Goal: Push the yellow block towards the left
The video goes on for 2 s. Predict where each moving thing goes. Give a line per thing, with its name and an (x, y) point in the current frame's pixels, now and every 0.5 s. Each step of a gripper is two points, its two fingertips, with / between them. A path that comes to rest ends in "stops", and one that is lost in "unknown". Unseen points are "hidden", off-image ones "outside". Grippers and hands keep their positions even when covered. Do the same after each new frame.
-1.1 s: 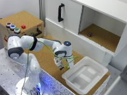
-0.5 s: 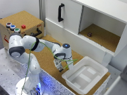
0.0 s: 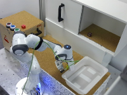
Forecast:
yellow block: (67, 67) (67, 65) (65, 62) (63, 58) (61, 55)
gripper: (70, 67)/(70, 67) (69, 64)/(69, 64) (67, 61)/(67, 61) (66, 58)/(66, 58) (64, 55)/(64, 55)

